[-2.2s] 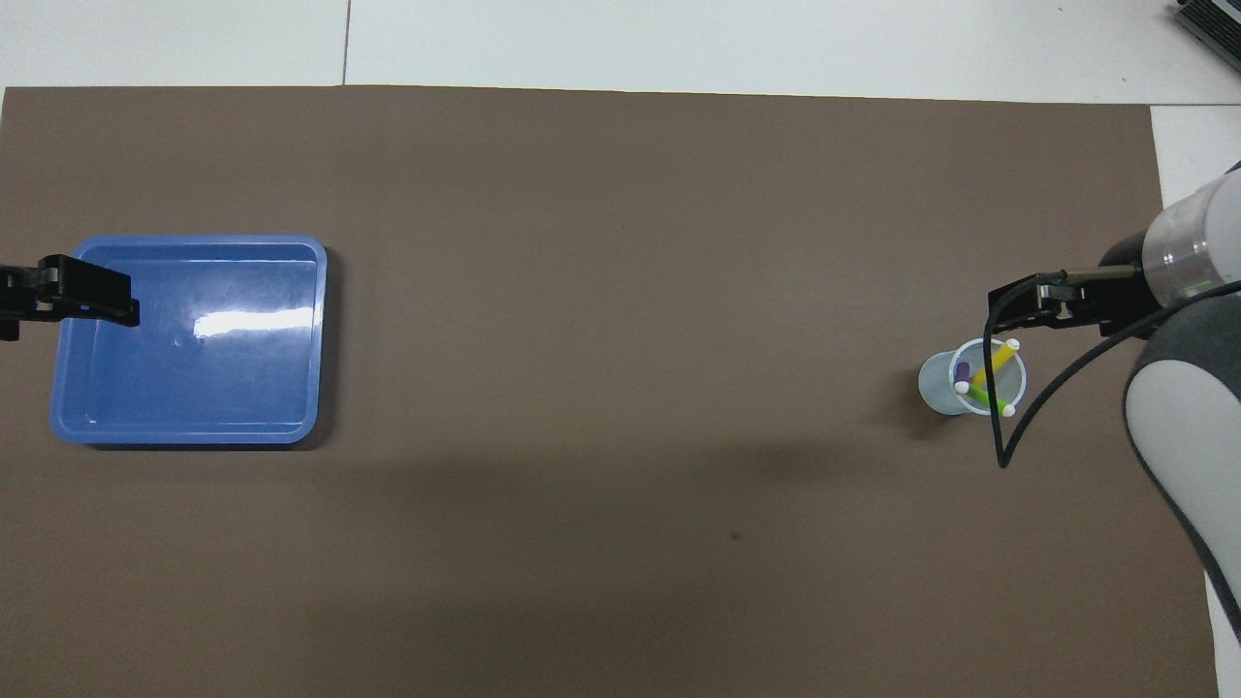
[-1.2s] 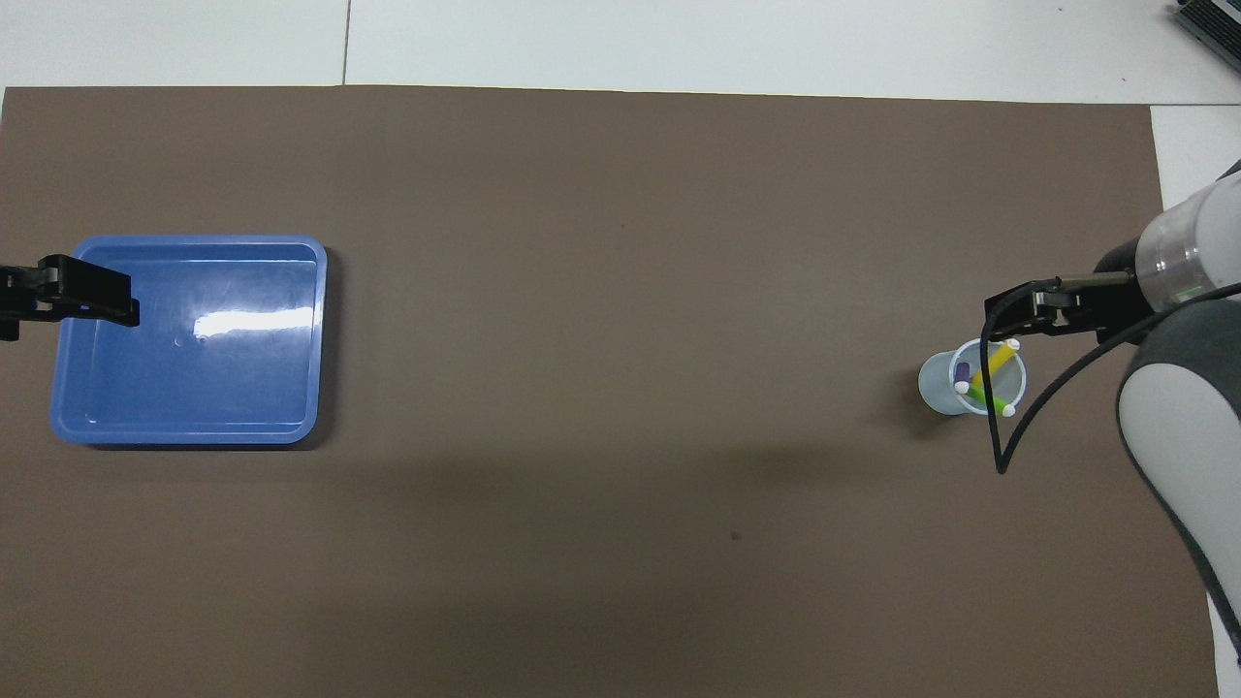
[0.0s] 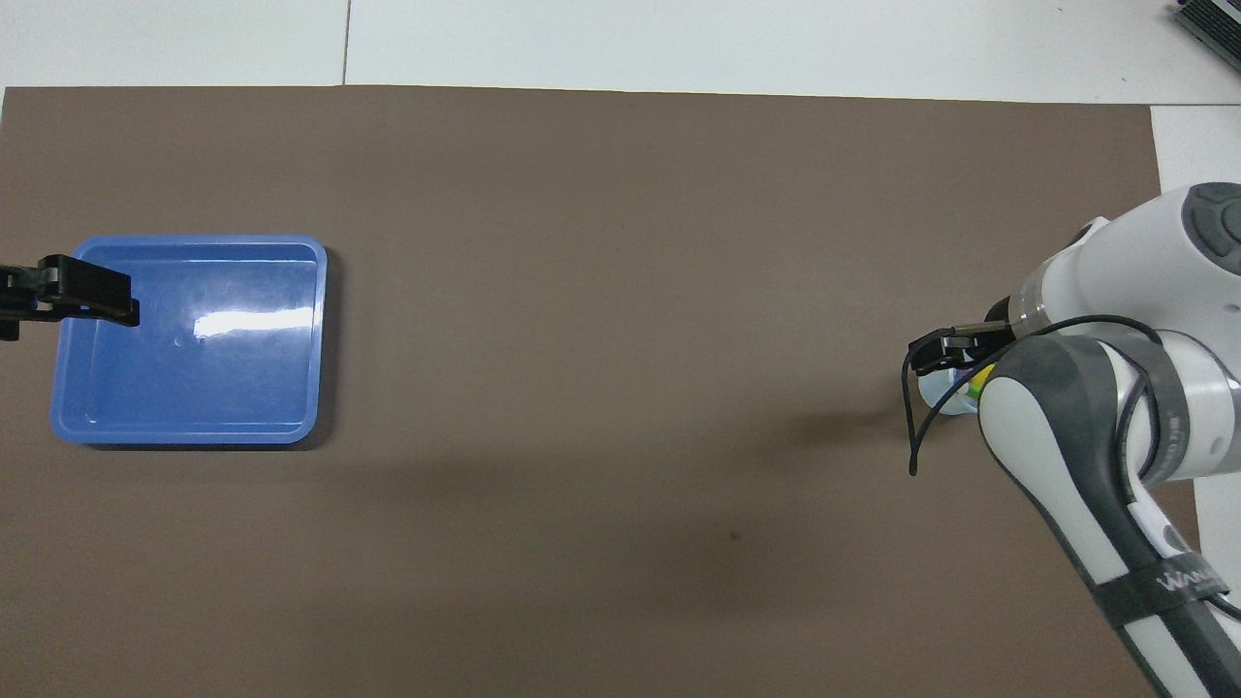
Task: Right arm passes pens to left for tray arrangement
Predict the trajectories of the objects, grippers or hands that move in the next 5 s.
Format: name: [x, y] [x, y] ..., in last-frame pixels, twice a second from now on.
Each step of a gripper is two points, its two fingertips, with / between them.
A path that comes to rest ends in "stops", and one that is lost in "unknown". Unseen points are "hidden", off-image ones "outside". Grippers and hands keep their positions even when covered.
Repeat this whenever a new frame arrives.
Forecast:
purple pen: hidden hidden hidden hidden hidden hidden hidden hidden [980, 367] [993, 351] [891, 333]
robot's left gripper: [126, 312]/[11, 326] [126, 312]/[11, 326] [125, 312]/[11, 326] [125, 312]/[11, 326] [125, 312]/[11, 326] [125, 312]/[11, 326] [125, 312]/[11, 326] [125, 312]/[11, 326] [125, 311]/[11, 326] [126, 311]/[13, 329] [174, 303]/[74, 329]
robot's right gripper: [1002, 363]/[922, 366] [986, 383]/[917, 386] [980, 386]/[912, 388] [970, 391]/[923, 393] [984, 379]/[938, 383] [979, 381]/[941, 384] [976, 383]/[953, 385] [983, 383]/[963, 385] [1013, 378]/[998, 381] [1046, 359]/[1030, 366] [941, 345]/[925, 351]

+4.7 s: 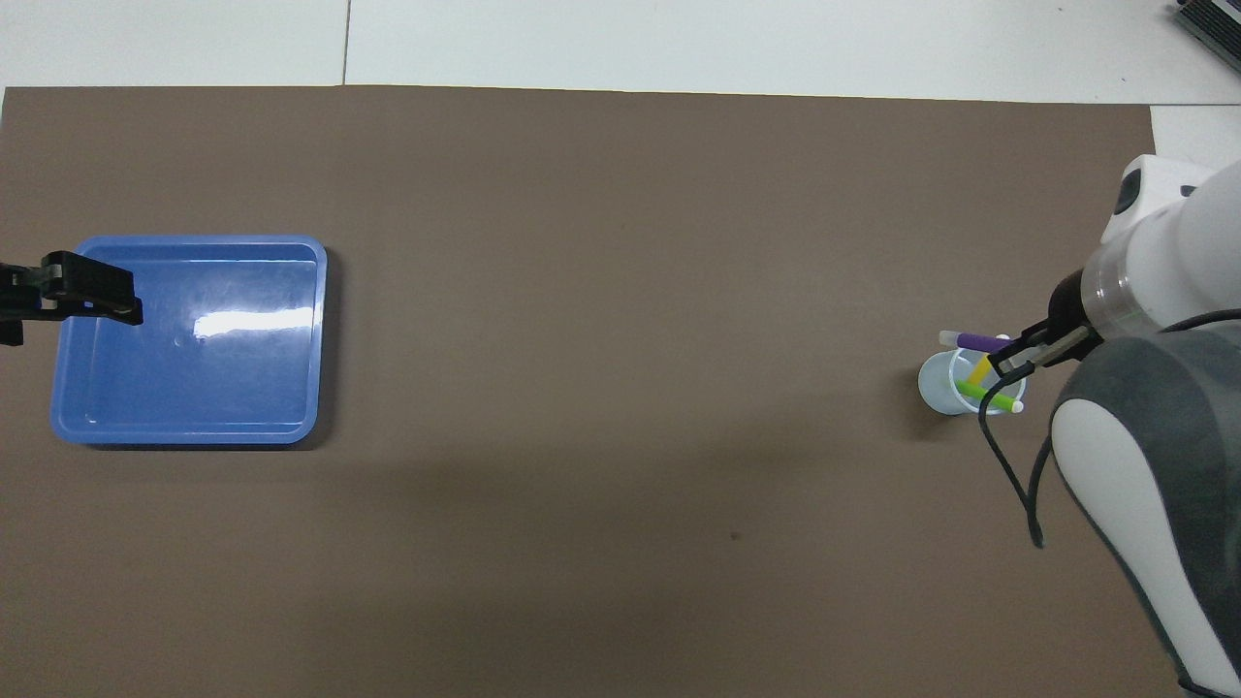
purple pen: [983, 343] [830, 326] [688, 304] [610, 291] [527, 328] [506, 335] [502, 335] [502, 330] [502, 328] [502, 329] [492, 348]
robot's left gripper: [129, 311]/[15, 331] [225, 311]/[132, 341] [317, 304]/[255, 359] [383, 323]/[342, 381] [468, 343]/[433, 402] [468, 298]/[454, 363] [493, 269]/[495, 339] [507, 285]/[509, 335] [510, 299]/[511, 331] [509, 308]/[510, 324] [498, 328]/[496, 343]
robot's right gripper: [1022, 350]/[1006, 359] [880, 342]/[865, 345] [723, 329]/[706, 326] [632, 320]/[617, 312] [550, 364]/[536, 354] [531, 372]/[516, 362] [525, 375]/[511, 364] [525, 372]/[511, 361] [525, 369]/[510, 358] [520, 372]/[506, 361] [548, 399]/[509, 371]

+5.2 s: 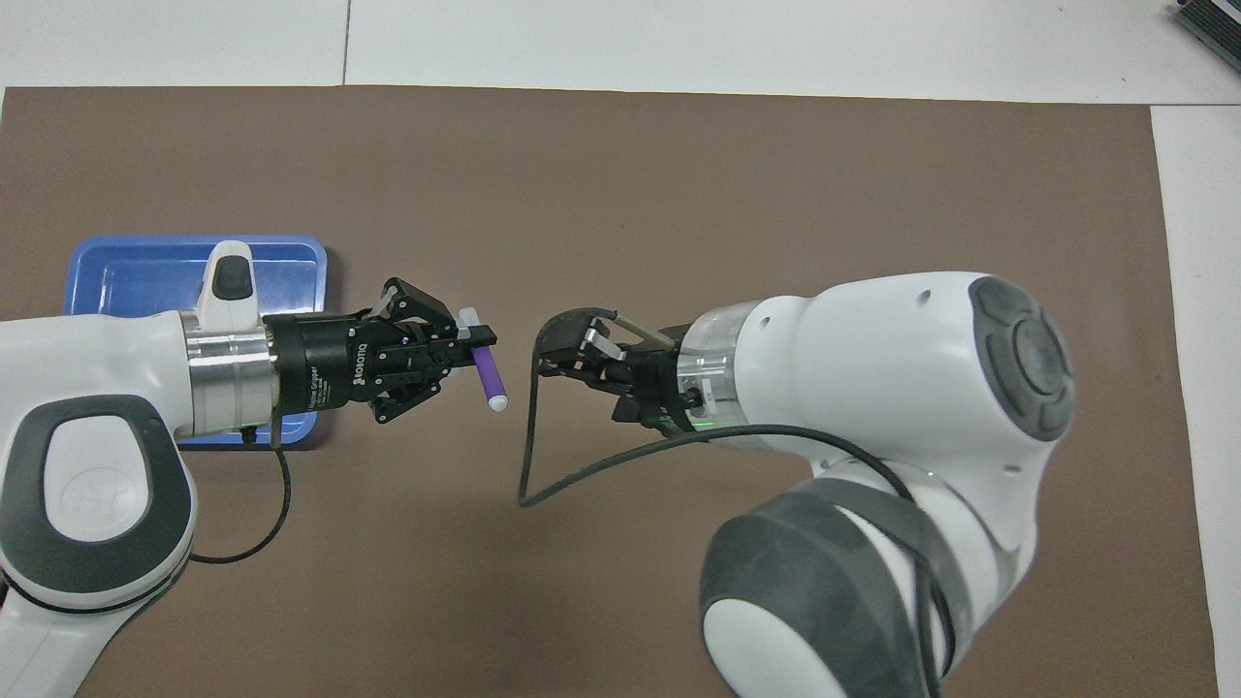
purple pen: [485, 361] [420, 368] [353, 388] [297, 388] [249, 380] [236, 364] [247, 346] [247, 333] [254, 331] stops
robot's left gripper: [489, 333]/[485, 347] [429, 341]/[421, 353] [360, 366]/[348, 371] [287, 368]/[274, 370] [256, 368]/[243, 367] [255, 342]/[243, 341] [254, 321]/[242, 321] [257, 317]/[245, 317] [269, 316]/[257, 316] [271, 315]/[259, 315] [289, 315]/[239, 314]
robot's right gripper: [614, 407]/[550, 367] [848, 377]/[762, 378] [988, 336]/[904, 368] [1069, 323]/[990, 357] [1054, 324]/[980, 349] [1035, 337]/[969, 350] [1015, 342]/[979, 348] [1012, 343]/[982, 348] [1010, 339]/[987, 343] [1005, 340]/[990, 342] [1018, 335]/[1002, 338]

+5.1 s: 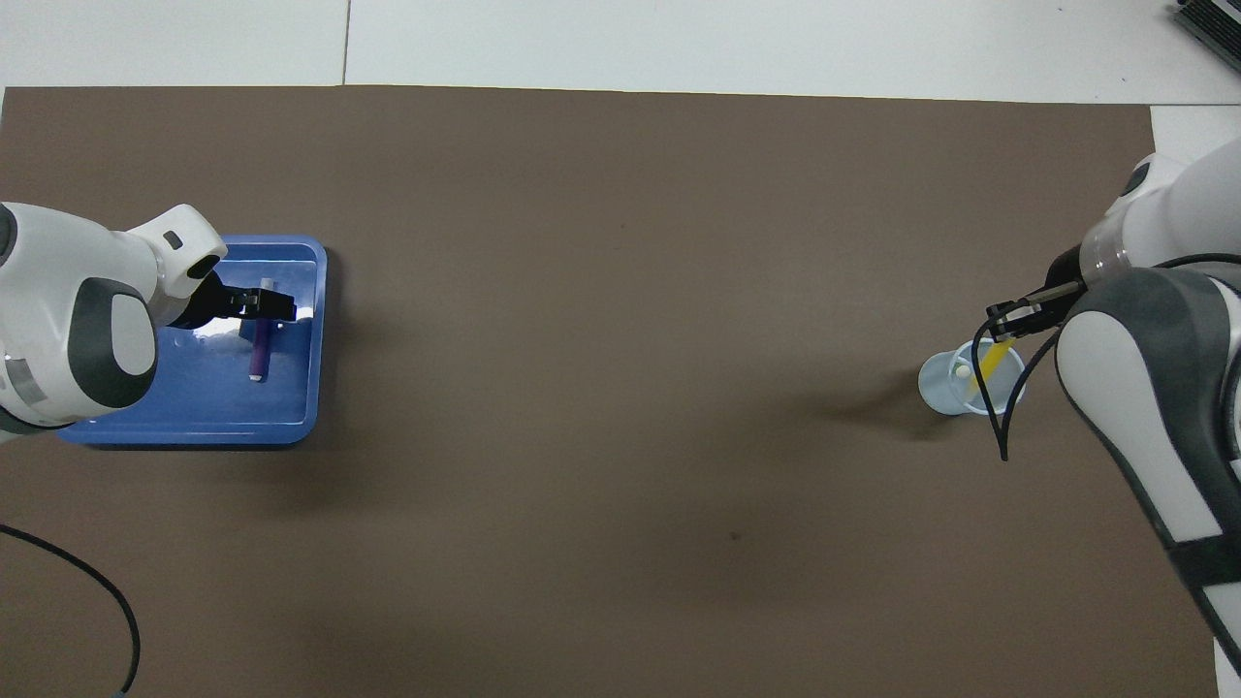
yellow pen: [991, 359] [977, 349] [837, 362] [701, 337] [609, 308] [555, 281] [521, 273] [510, 275] [506, 277] stops
robot's left gripper: [289, 311]/[227, 309] [295, 297]/[235, 301] [307, 254]/[253, 280] [342, 223]/[300, 275] [360, 186]/[341, 266] [408, 164]/[413, 255] [466, 190]/[473, 283] [498, 226]/[503, 313] [509, 256]/[510, 280] [509, 260]/[510, 277] [500, 259]/[500, 277]
robot's right gripper: [1012, 328]/[997, 332] [961, 318]/[944, 323] [840, 329]/[823, 325] [730, 314]/[715, 304] [648, 290]/[638, 276] [604, 283]/[597, 267] [576, 283]/[570, 267] [557, 287]/[550, 271] stops

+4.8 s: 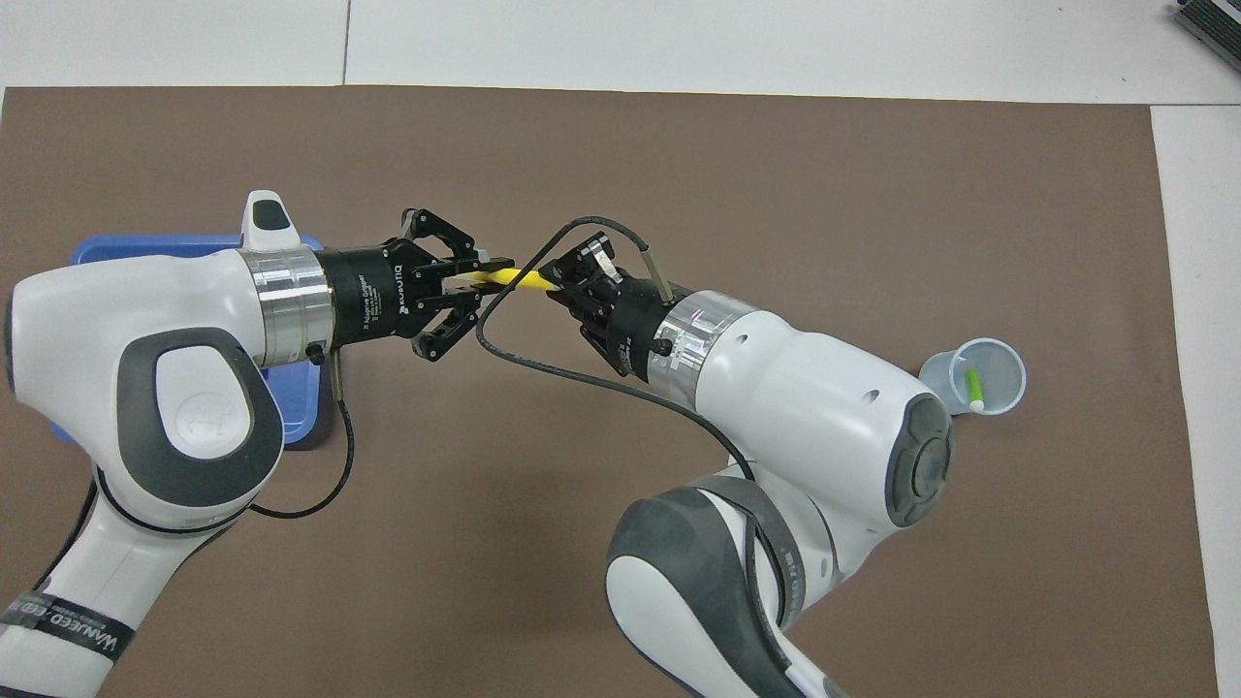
yellow pen: [504, 277] [490, 275] [442, 318] [346, 363] [245, 376] [184, 384] [165, 374] [166, 367] [181, 357] [188, 353] [190, 351]
robot's left gripper: [506, 261]/[506, 278] [486, 260]/[486, 277] [443, 294]/[438, 310] [354, 336]/[344, 345] [259, 365]/[246, 368] [199, 376]/[186, 377] [179, 366]/[166, 366] [183, 354]/[171, 354] [191, 349]/[179, 349] [200, 346]/[188, 346] [206, 342]/[181, 343]
robot's right gripper: [555, 286]/[549, 271] [576, 304]/[556, 252] [739, 363]/[676, 312] [877, 404]/[793, 387] [990, 404]/[905, 410] [1003, 400]/[929, 413] [1011, 402]/[948, 415] [1006, 406]/[951, 416] [1014, 407]/[966, 416] [1008, 407]/[969, 414] [999, 406]/[974, 410]

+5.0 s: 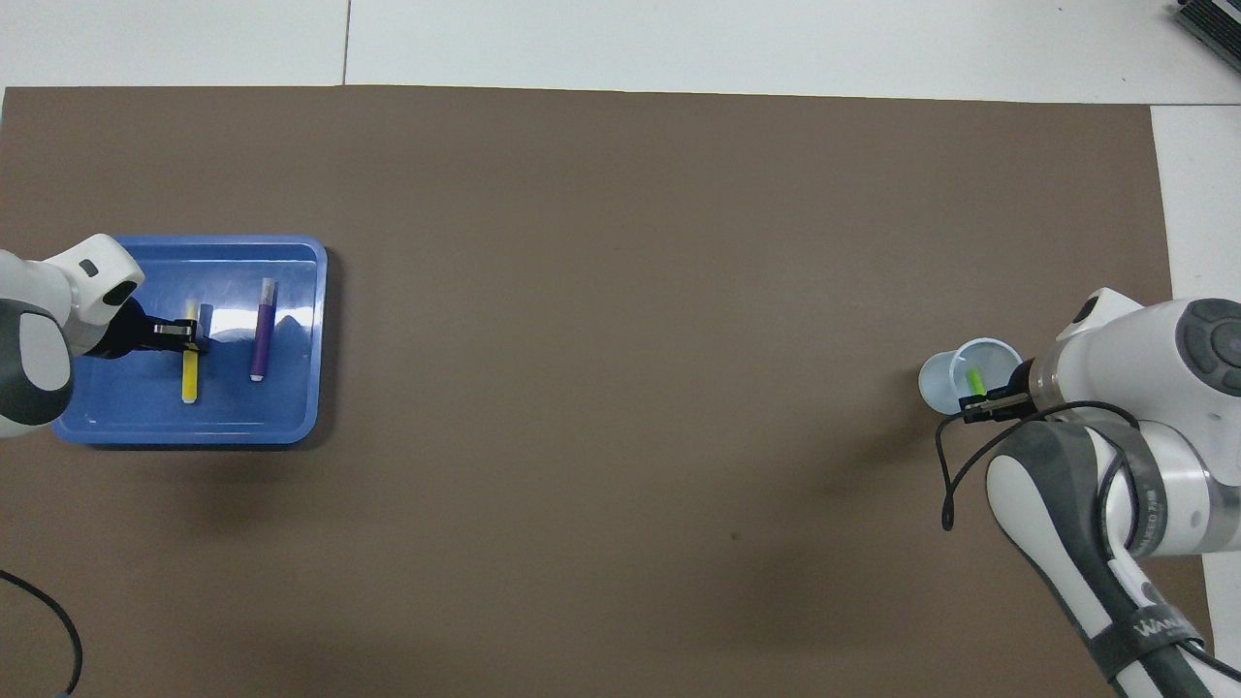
green pen: [977, 386] [973, 384] [987, 382] [1004, 368] [982, 355] [880, 337] [784, 322] [703, 308] [627, 297] [597, 297] [589, 294]
robot's left gripper: [205, 342]/[182, 343] [215, 339]/[161, 340] [210, 321]/[151, 326] [221, 285]/[160, 306] [256, 236]/[205, 280] [286, 202]/[249, 268] [340, 190]/[311, 269] [429, 208]/[408, 290] [527, 229]/[508, 313] [567, 254]/[555, 334] [570, 251]/[570, 322]
robot's right gripper: [999, 406]/[974, 410] [1007, 406]/[993, 410] [1020, 403]/[1006, 408] [1046, 390]/[1031, 396] [1034, 373]/[1018, 380] [932, 369]/[916, 373] [818, 357]/[802, 355] [729, 346]/[715, 341] [637, 337]/[624, 331] [606, 338]/[593, 331] [603, 333]/[590, 326]

